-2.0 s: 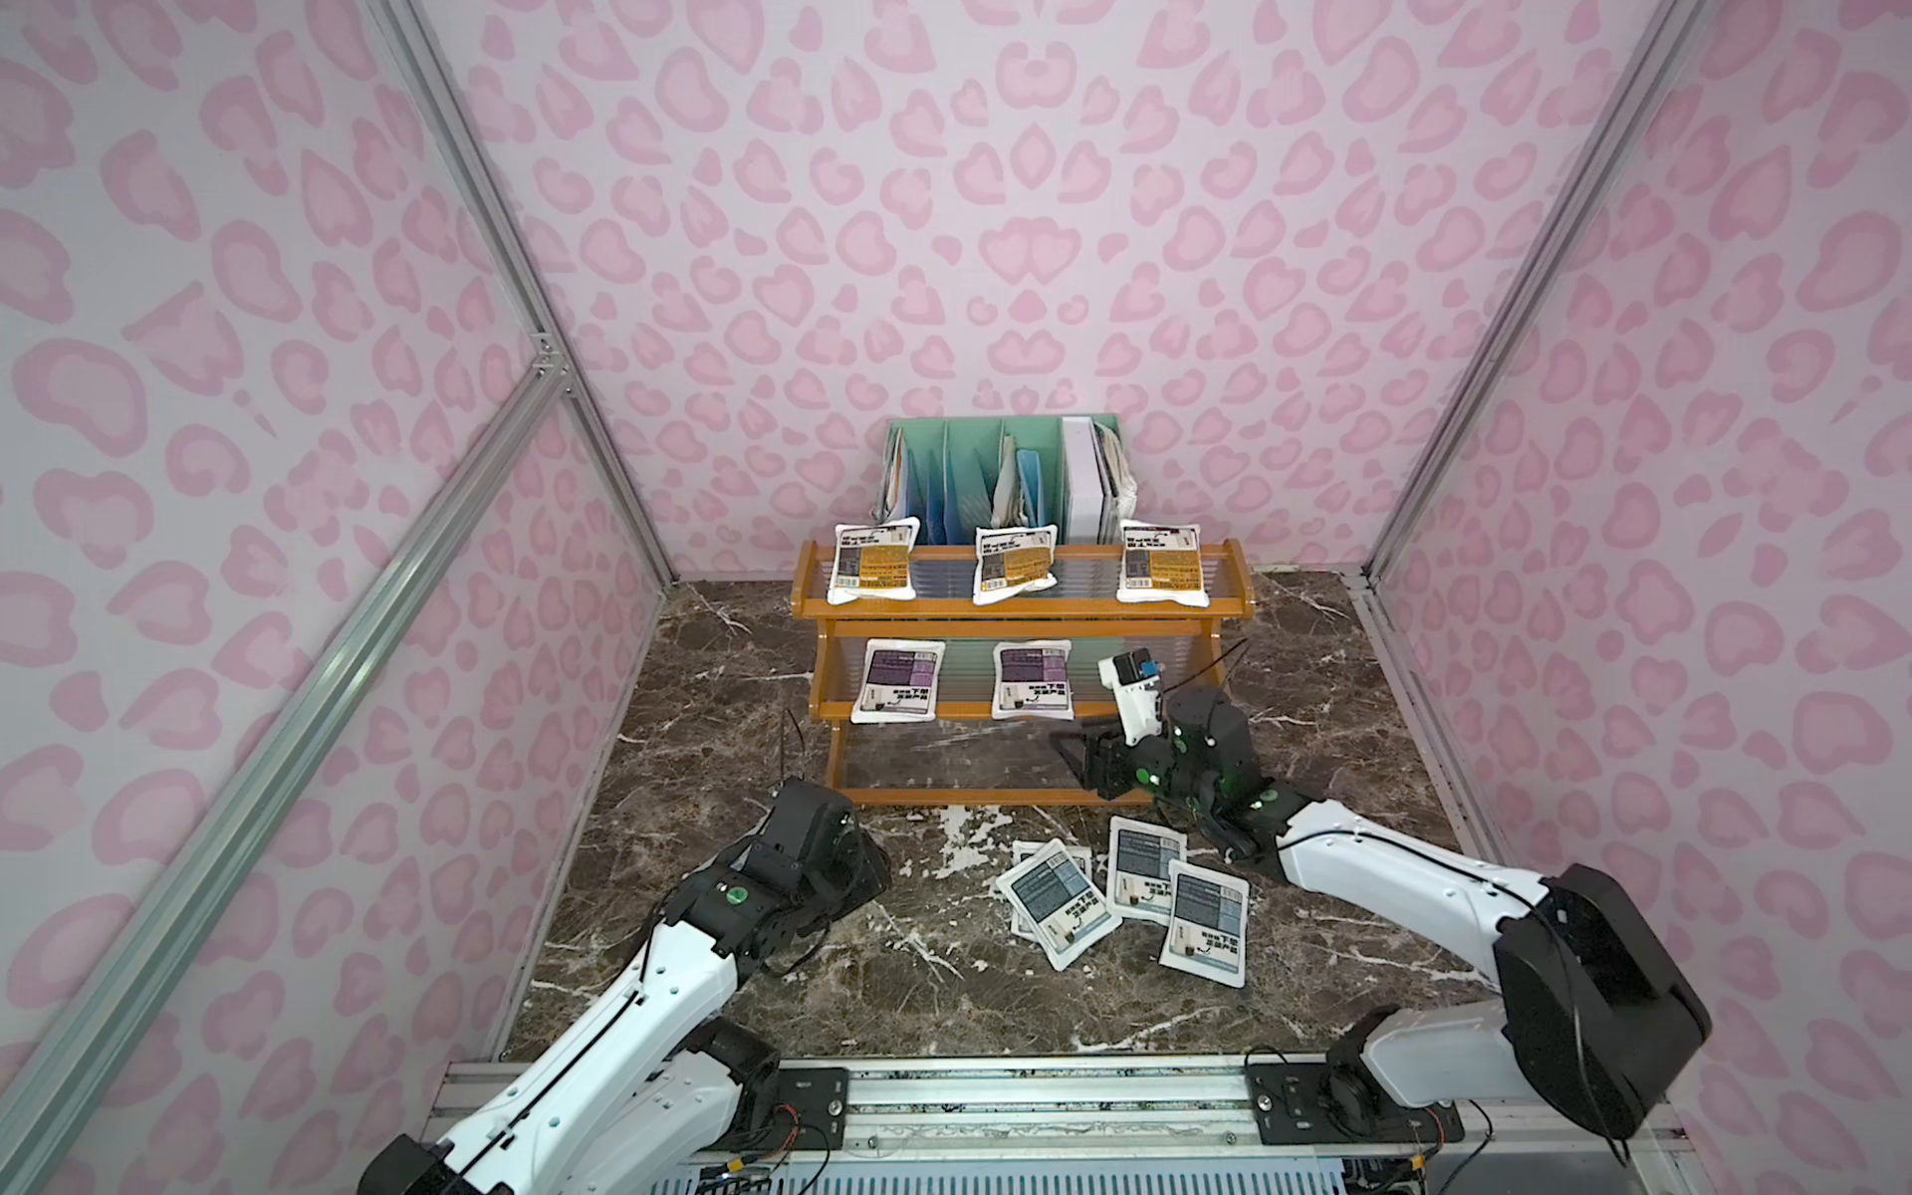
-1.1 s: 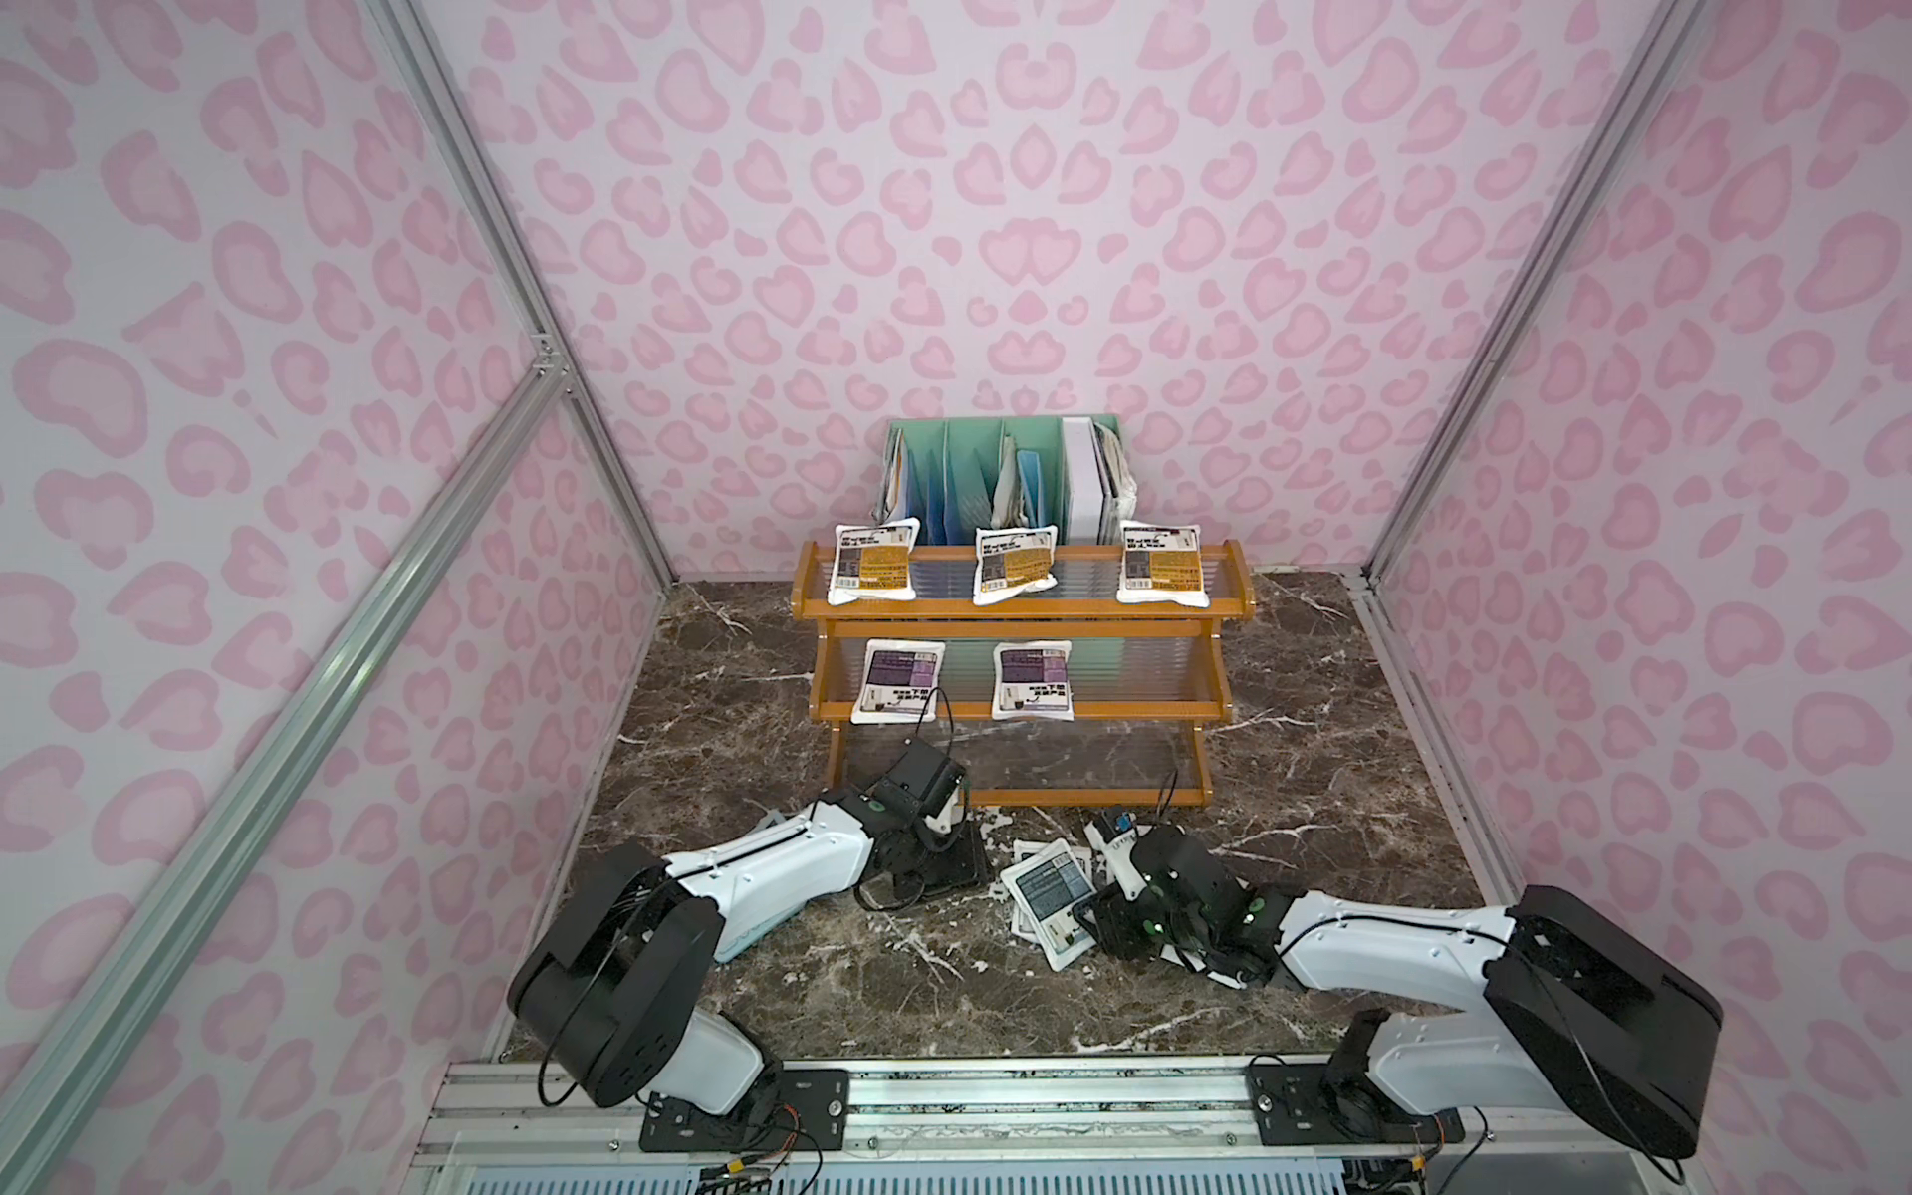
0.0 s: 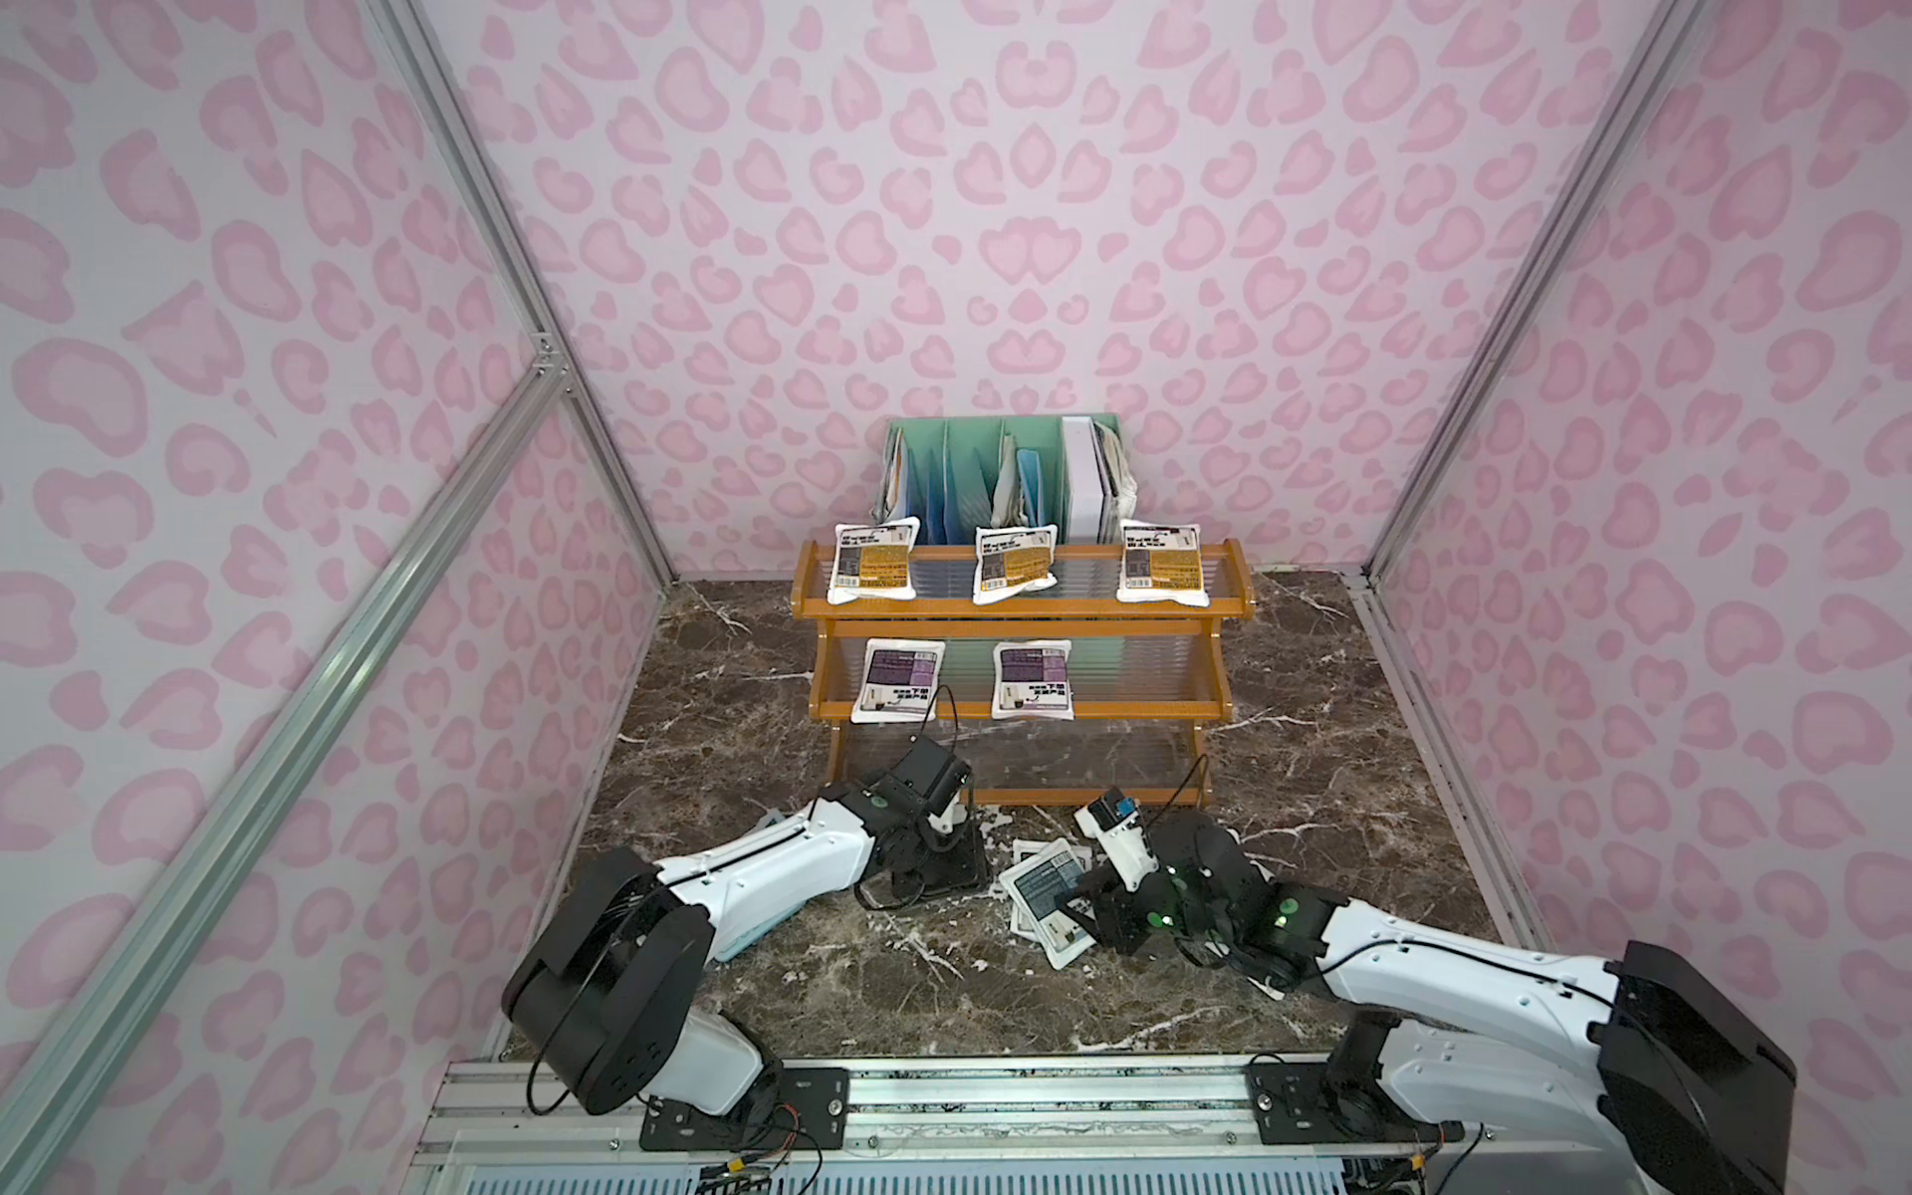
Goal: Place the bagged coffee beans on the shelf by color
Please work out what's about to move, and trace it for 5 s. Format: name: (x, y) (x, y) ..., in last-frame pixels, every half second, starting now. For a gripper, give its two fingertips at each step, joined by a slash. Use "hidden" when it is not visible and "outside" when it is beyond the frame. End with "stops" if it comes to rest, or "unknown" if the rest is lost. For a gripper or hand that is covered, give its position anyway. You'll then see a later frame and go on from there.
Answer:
purple coffee bag: (1046, 890) (1049, 887) (1090, 854) (1108, 848) hidden hidden (1147, 836) (1145, 844) (1141, 858) (1135, 872) (1123, 866)
grey-blue coffee bag: (1058, 902) (1055, 899) (1102, 857) (1129, 851) (1150, 851) hidden hidden (1210, 822) stops
grey-blue coffee bag: hidden (1198, 869) (1198, 869) hidden hidden hidden hidden (1300, 863) stops
robot's left gripper: (958, 886)/(991, 879) (924, 881)/(961, 871) (948, 881)/(985, 872) (977, 869)/(1013, 861) (981, 868)/(1017, 859) (986, 867)/(1021, 859) (990, 867)/(1026, 860) (992, 869)/(1028, 862) (1038, 874)/(1075, 870) (1060, 895)/(1096, 894) (1039, 909)/(1073, 909)
robot's right gripper: (1056, 903)/(1076, 885) (1027, 936)/(1044, 918) (1087, 899)/(1114, 890) (1118, 858)/(1149, 853) (1037, 866)/(1062, 855) (1088, 867)/(1117, 859) (1151, 850)/(1186, 847) (1124, 888)/(1153, 881) (1151, 854)/(1180, 855) (1154, 890)/(1177, 895) (1136, 885)/(1161, 887)

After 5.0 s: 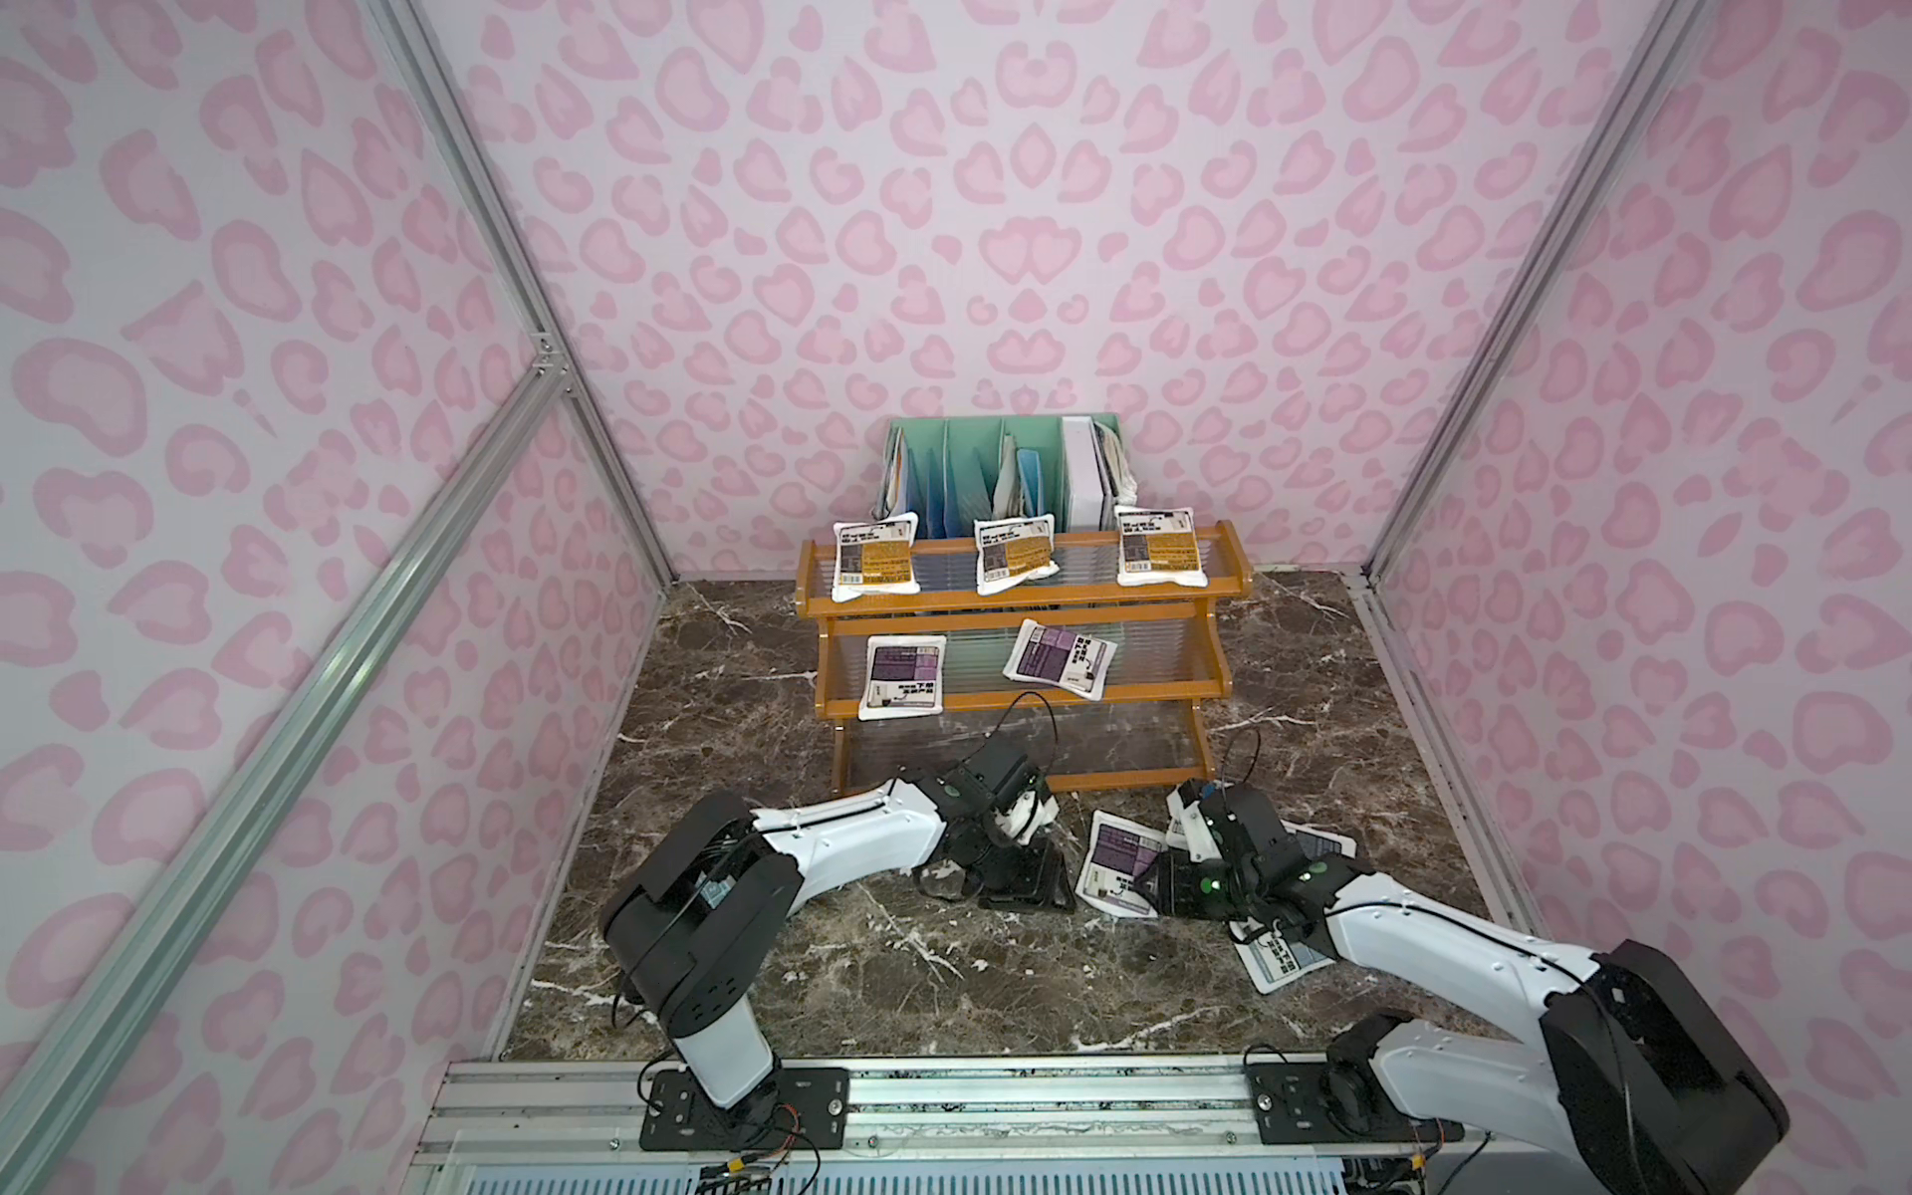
purple coffee bag: (1123, 866) (1111, 866) (1073, 873) (1043, 832) (1045, 733) (1041, 716) (1040, 698) (1094, 682) (1150, 651) (1151, 644) (1165, 663)
robot's left gripper: (1039, 909)/(1073, 909) (1045, 882)/(1078, 882) (1061, 888)/(1061, 888) (1028, 841)/(1029, 841) (1038, 742)/(1039, 742) (1035, 734)/(1035, 733) (1038, 729)/(1039, 729) (980, 737)/(1008, 723) (937, 746)/(969, 732) (931, 751)/(963, 737) (920, 753)/(953, 739)
robot's right gripper: (1136, 885)/(1161, 887) (1115, 876)/(1140, 875) (1085, 882)/(1108, 878) (1098, 829)/(1129, 820) (1080, 778)/(1100, 769) (1064, 761)/(1082, 753) (1063, 738)/(1064, 738) (1116, 718)/(1117, 718) (1163, 682)/(1164, 682) (1161, 663)/(1179, 671) (1167, 717)/(1194, 728)

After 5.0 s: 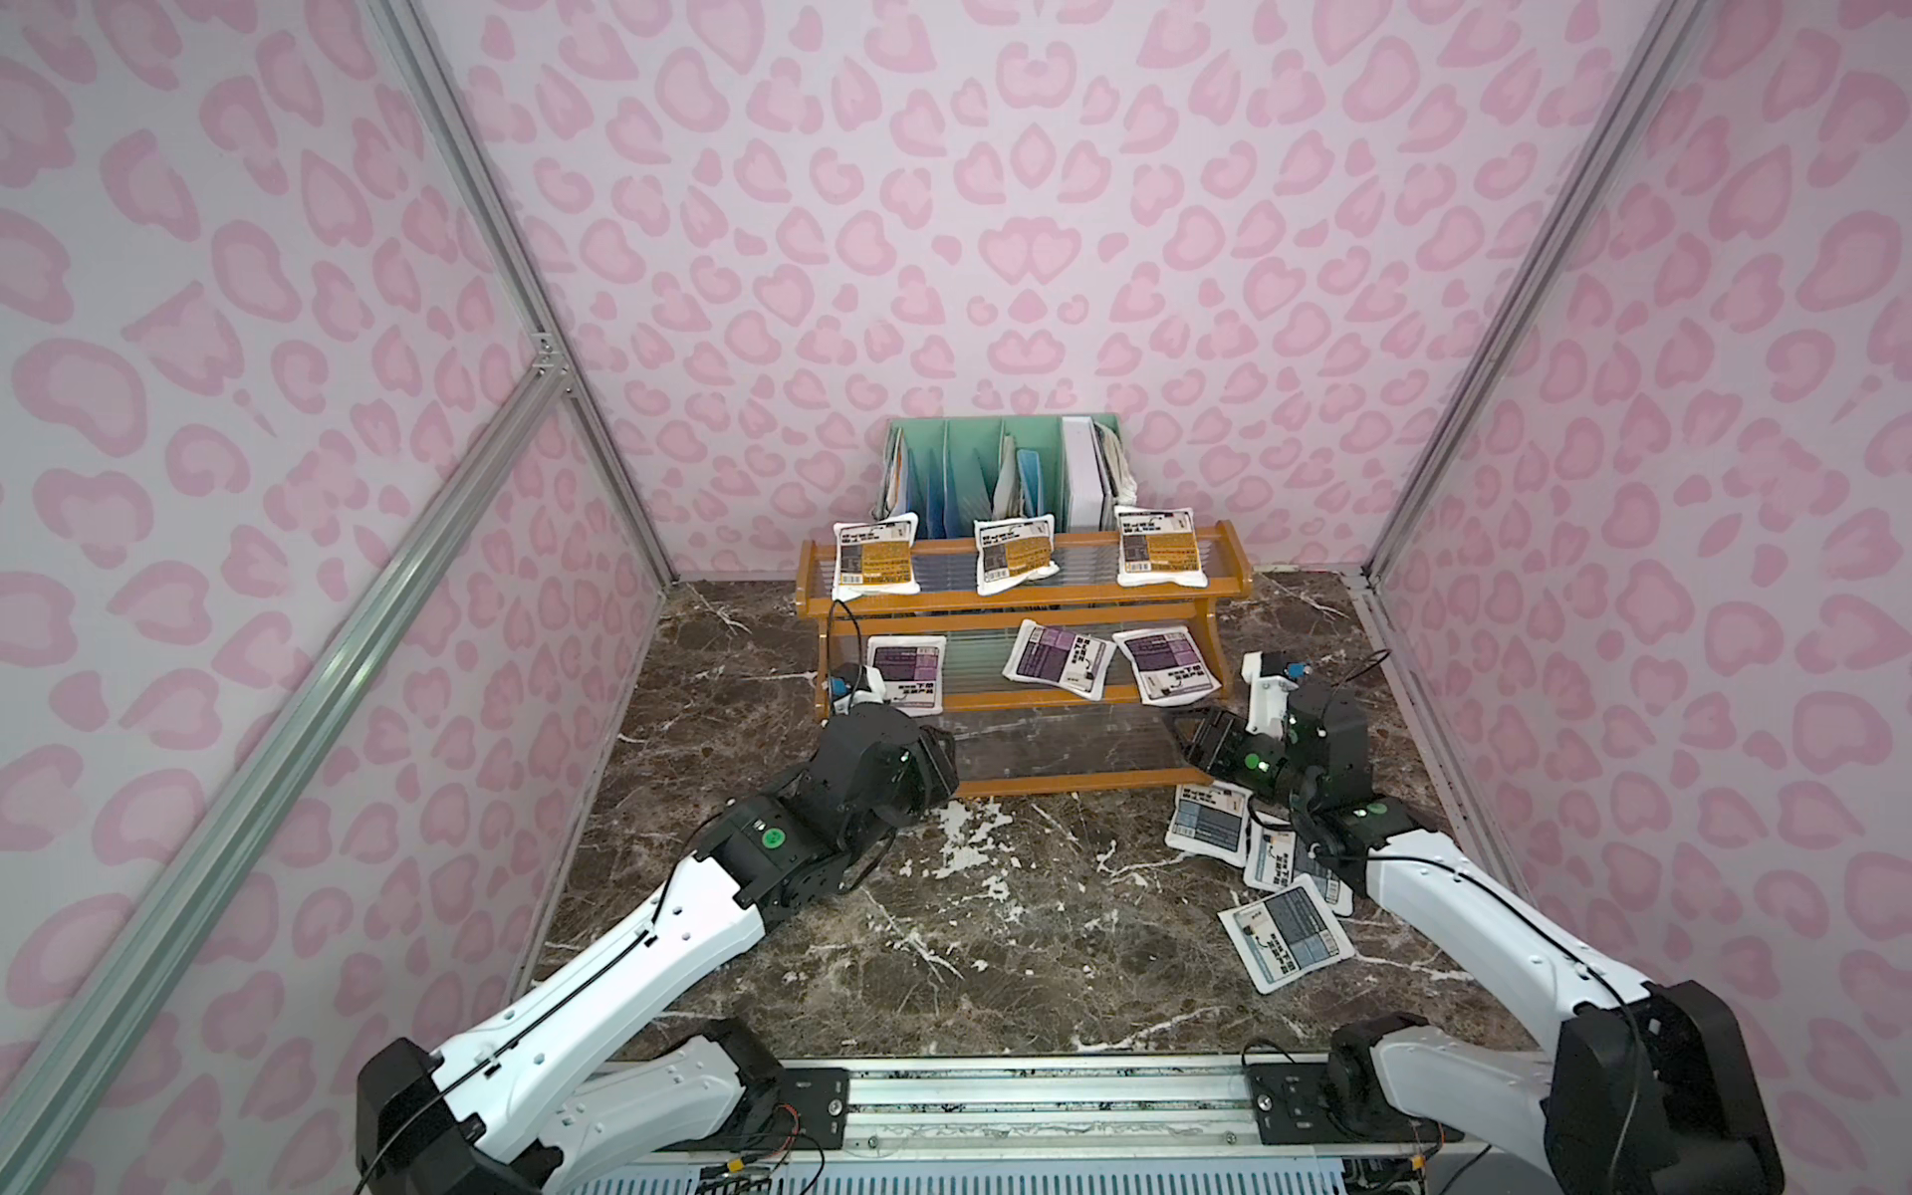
grey-blue coffee bag: (1210, 822) (1210, 822) (1210, 822) (1210, 822) (1190, 835) (1159, 854) (1162, 854) (1156, 852) (1148, 851) (1139, 856) (1114, 854)
robot's left gripper: (920, 753)/(953, 739) (918, 759)/(951, 745) (914, 765)/(949, 753) (927, 799)/(960, 789) (950, 824)/(984, 814) (991, 829)/(1027, 819) (1048, 833)/(1086, 832) (1074, 827)/(1114, 829) (1097, 842)/(1126, 844) (1106, 852)/(1125, 853) (1097, 853)/(1097, 853)
robot's right gripper: (1167, 715)/(1193, 726) (1155, 693)/(1179, 703) (1186, 754)/(1213, 766) (1214, 803)/(1239, 821) (1190, 823)/(1214, 837) (1133, 871)/(1158, 877) (1172, 869)/(1200, 879) (1197, 861)/(1223, 874) (1183, 838)/(1208, 847) (1146, 831)/(1170, 838) (1141, 814)/(1167, 821)

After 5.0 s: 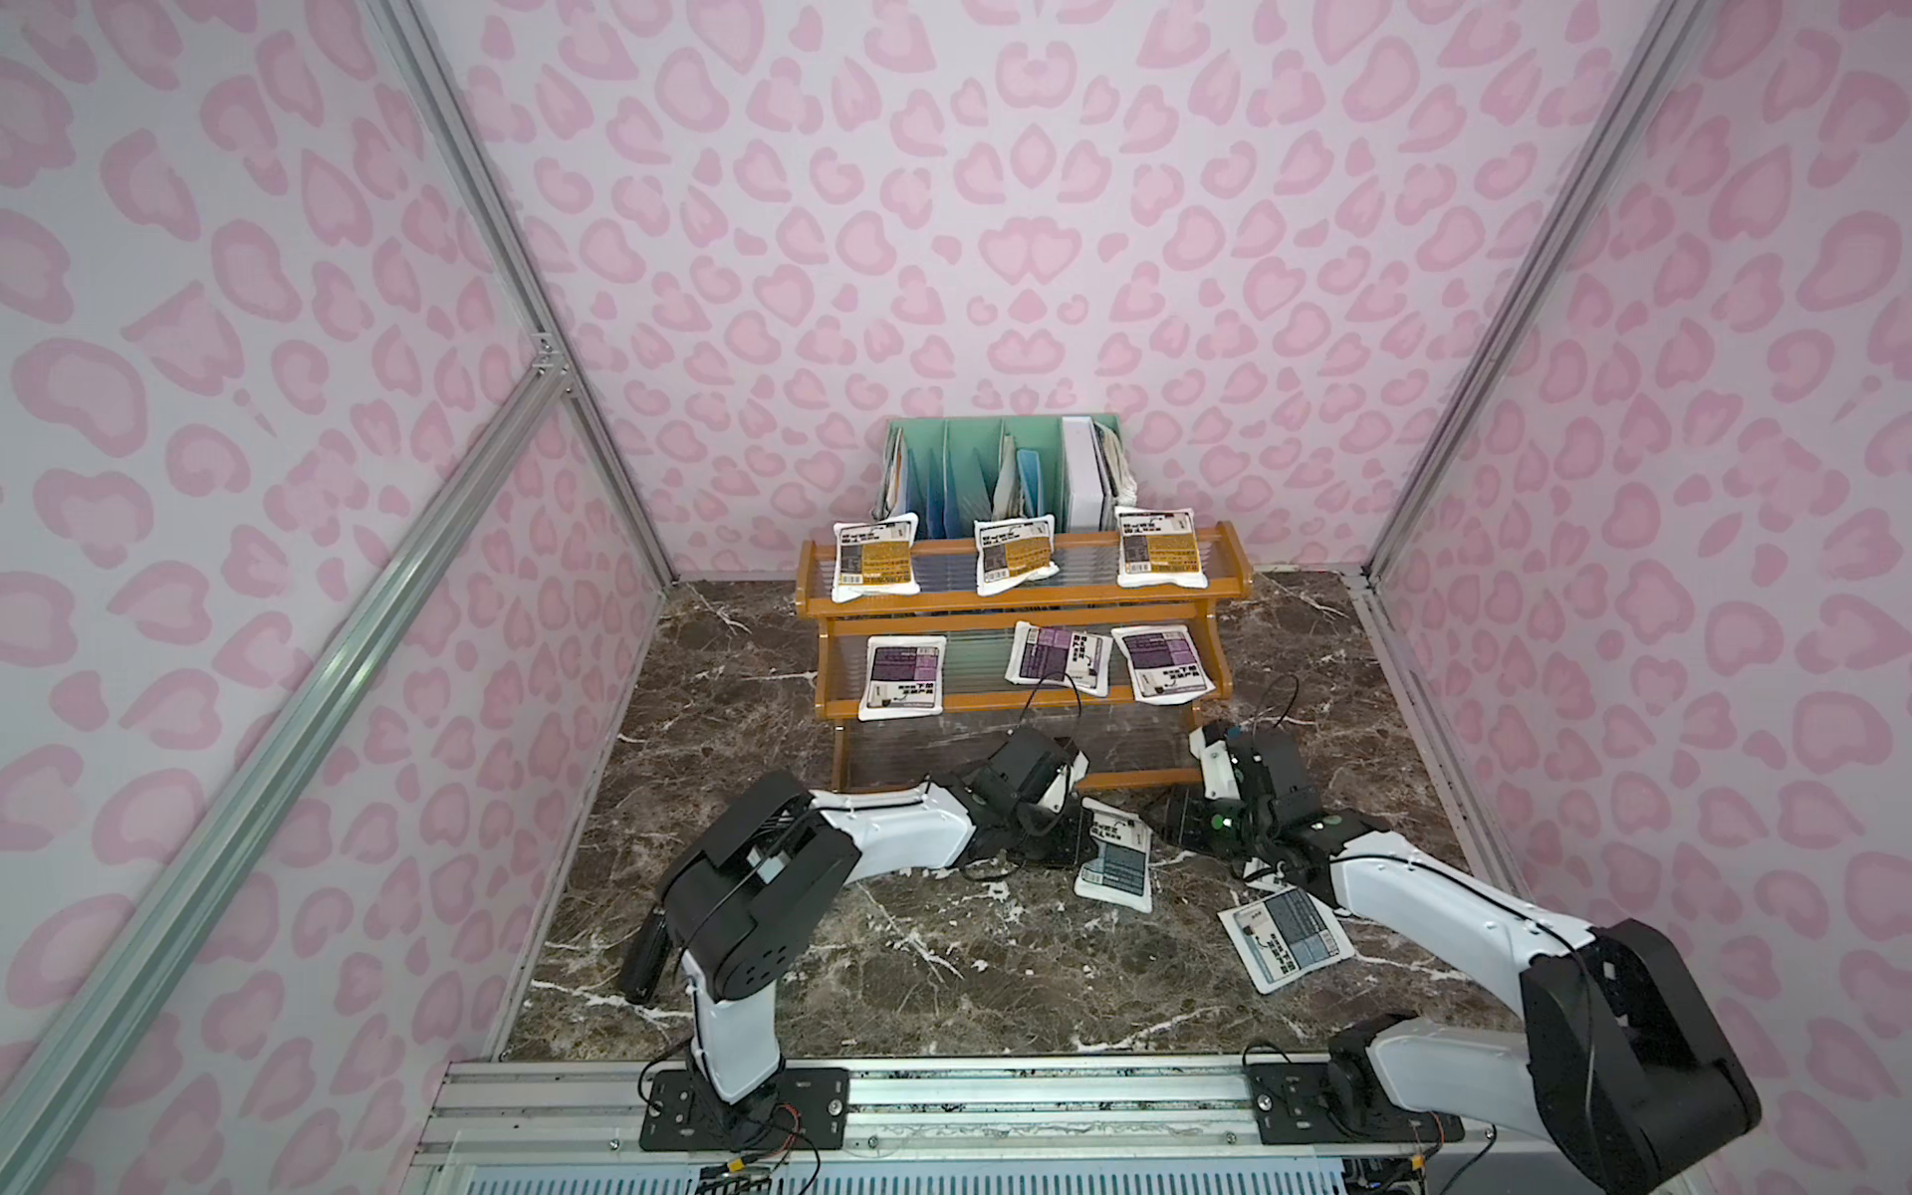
grey-blue coffee bag: (1114, 854) (1078, 784) (1058, 754) (1046, 753) (1046, 752) (1049, 752) (1073, 758) (1130, 750) stops
robot's left gripper: (1097, 853)/(1097, 853) (1040, 786)/(1040, 786) (1054, 767)/(1054, 766) (1034, 759)/(1034, 759) (1040, 755)/(1040, 755) (1042, 757)/(1042, 757) (1024, 767)/(1041, 754) (987, 776)/(1007, 764) (975, 785)/(996, 773) stops
robot's right gripper: (1141, 814)/(1167, 821) (1123, 794)/(1146, 798) (1083, 789)/(1103, 791) (1086, 795)/(1105, 796) (1066, 782)/(1079, 785) (1068, 759)/(1068, 759) (1088, 779)/(1089, 780) (1147, 771)/(1148, 772) (1160, 754)/(1160, 755) (1135, 757)/(1151, 771) (1181, 774)/(1208, 795)

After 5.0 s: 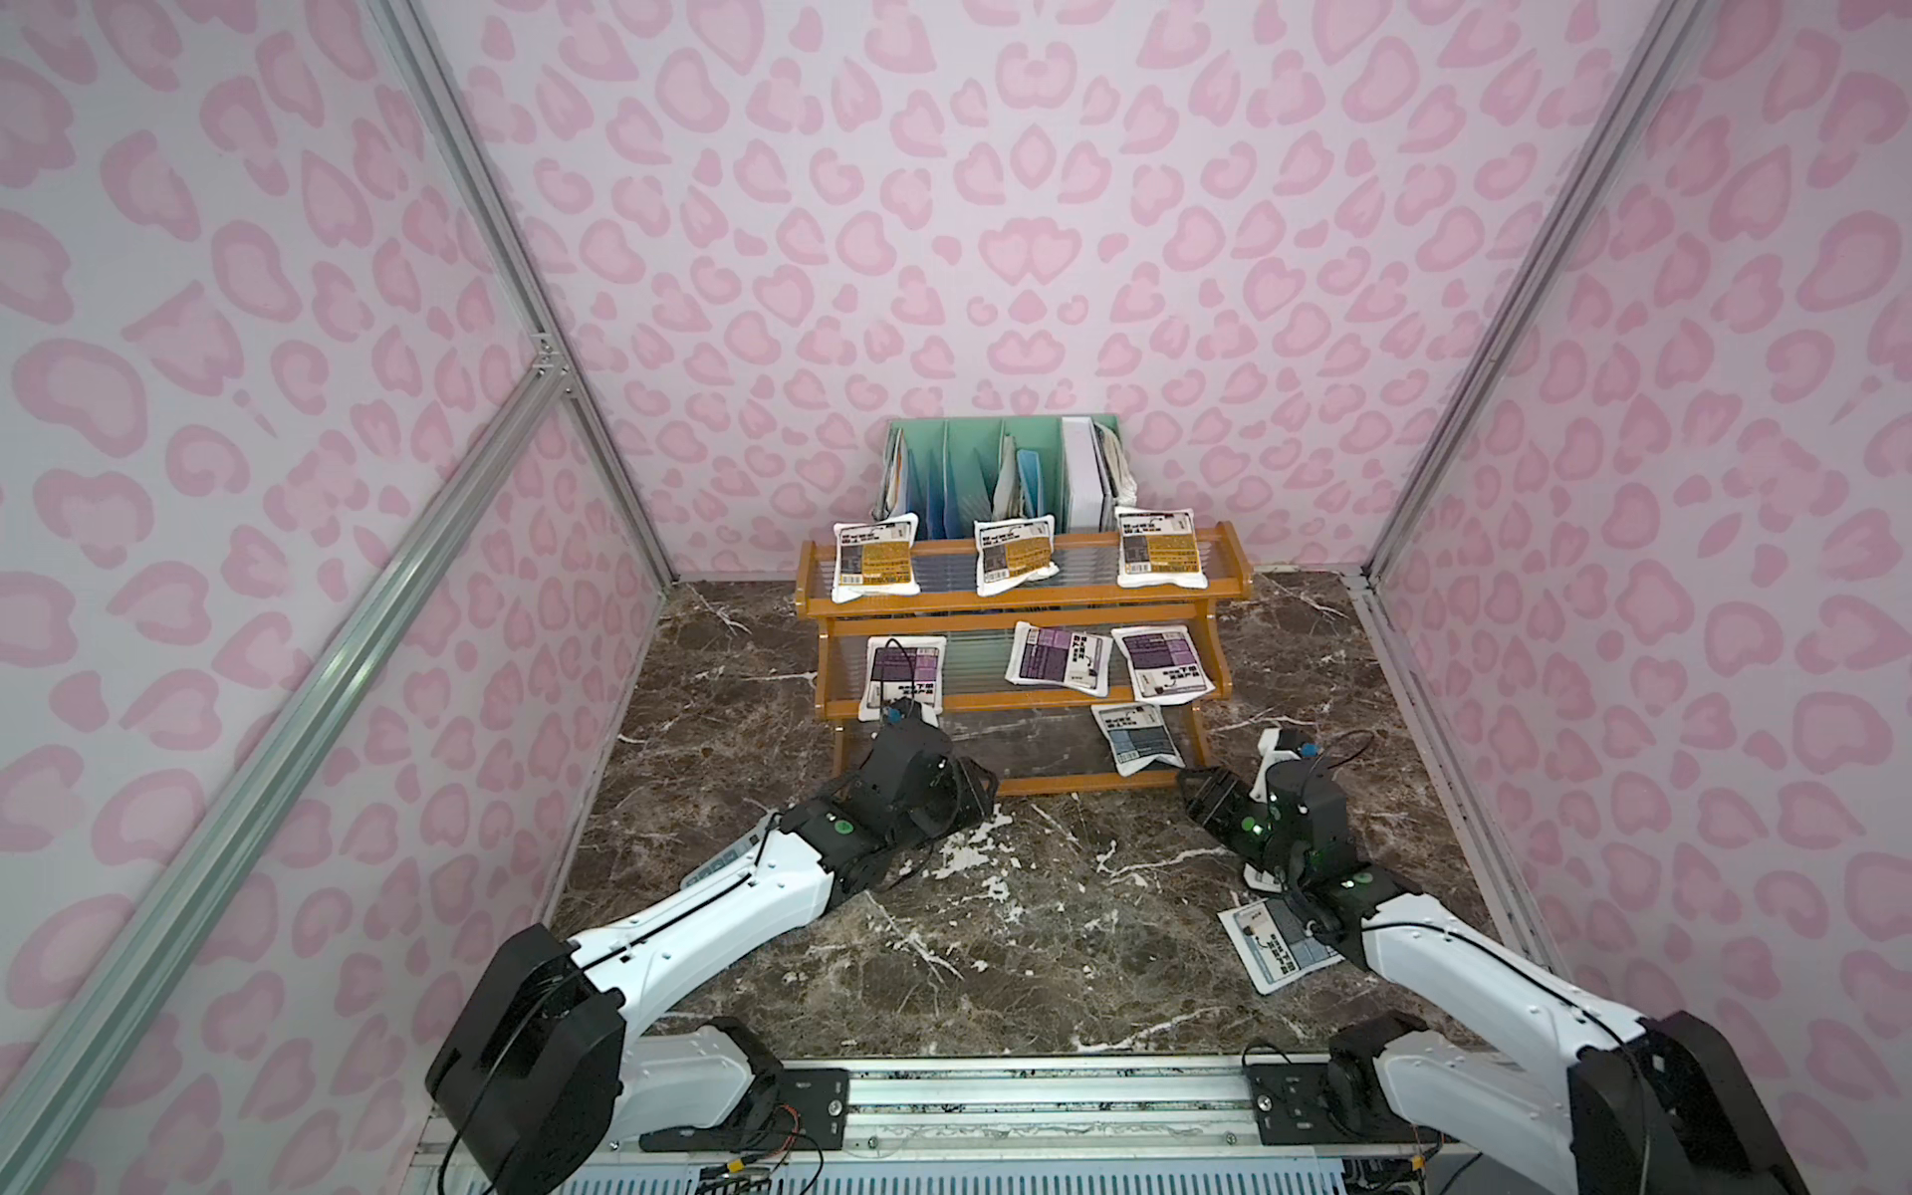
grey-blue coffee bag: (1285, 938) (1285, 938) (1261, 941) (1222, 940) (1216, 936) (1161, 907) stops
robot's left gripper: (975, 791)/(998, 780) (1012, 806)/(1040, 801) (1007, 814)/(1037, 812) (1011, 821)/(1041, 821) (1010, 827)/(1040, 827) (1015, 830)/(1044, 830) (1057, 853)/(1086, 861) (1100, 912)/(1120, 923) (1097, 929)/(1117, 940) (1077, 918)/(1102, 930) (1105, 923)/(1129, 934)
robot's right gripper: (1181, 774)/(1208, 795) (1271, 849)/(1305, 881) (1227, 871)/(1259, 898) (1150, 854)/(1184, 868) (1191, 955)/(1232, 964) (1106, 911)/(1134, 917) (1138, 834)/(1165, 842) (1172, 865)/(1199, 877) (1169, 855)/(1194, 865) (1187, 869)/(1214, 880) (1167, 904)/(1188, 913)

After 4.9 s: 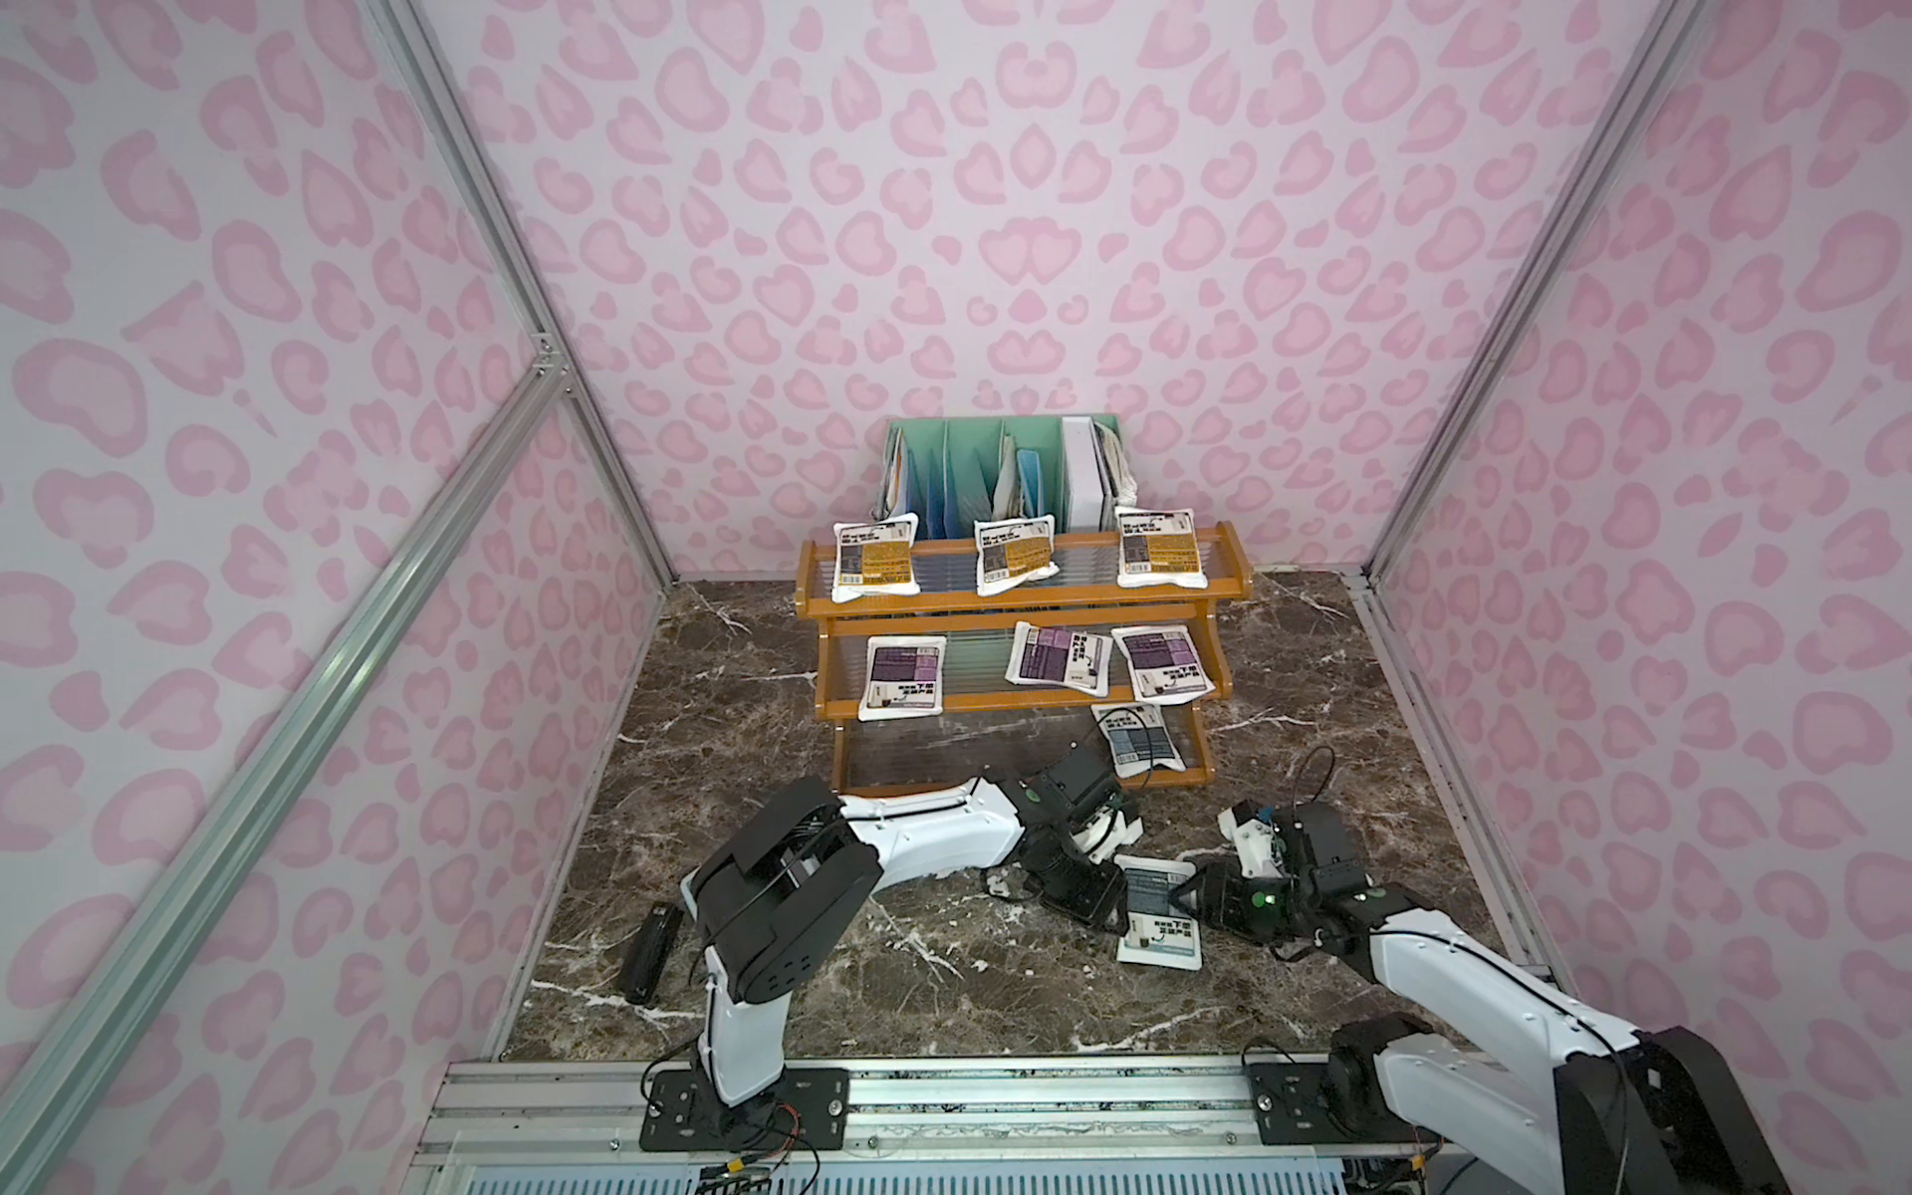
grey-blue coffee bag: (1159, 911) (1148, 908) (1142, 886) (1123, 827) (1088, 796) (1004, 787) (911, 788) (890, 759) stops
robot's left gripper: (1101, 921)/(1126, 933) (1116, 926)/(1122, 928) (1077, 899)/(1103, 905) (1049, 853)/(1079, 854) (1055, 834)/(1058, 834) (999, 823)/(1001, 822) (909, 834)/(911, 834) (896, 793)/(898, 792) (883, 784)/(895, 781) (819, 799)/(855, 787) (875, 842)/(910, 834)
robot's right gripper: (1170, 899)/(1193, 909) (1162, 903)/(1177, 909) (1157, 888)/(1159, 888) (1146, 826)/(1147, 827) (1100, 794)/(1101, 794) (1074, 785)/(1088, 789) (1077, 799)/(1092, 802) (1089, 810)/(1105, 812) (1093, 811)/(1108, 813) (1101, 818)/(1118, 820) (1192, 814)/(1215, 828)

